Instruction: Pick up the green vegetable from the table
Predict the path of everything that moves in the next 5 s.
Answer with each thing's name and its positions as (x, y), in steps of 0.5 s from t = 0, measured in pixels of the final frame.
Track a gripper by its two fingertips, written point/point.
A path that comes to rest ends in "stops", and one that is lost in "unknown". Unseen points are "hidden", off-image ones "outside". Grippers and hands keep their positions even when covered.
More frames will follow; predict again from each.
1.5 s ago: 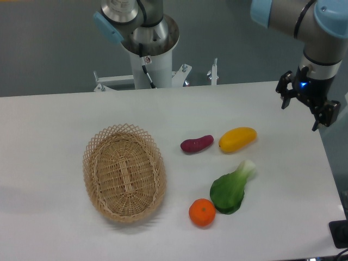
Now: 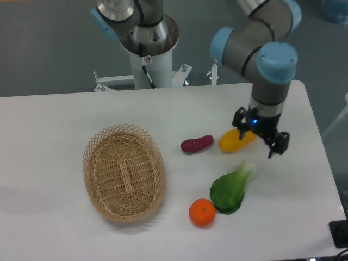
green bok choy: (231, 189) (231, 189) (231, 189) (231, 189) (230, 189) (232, 189) (239, 187) (241, 184) (234, 181) stops
gripper: (269, 154)/(242, 138) (253, 174)/(228, 158) (258, 178)/(235, 161) (256, 176)/(233, 160) (253, 176)/(234, 163) (250, 175)/(240, 167) (258, 172)/(249, 165) (263, 165)/(251, 159) (252, 165)/(239, 159) stops

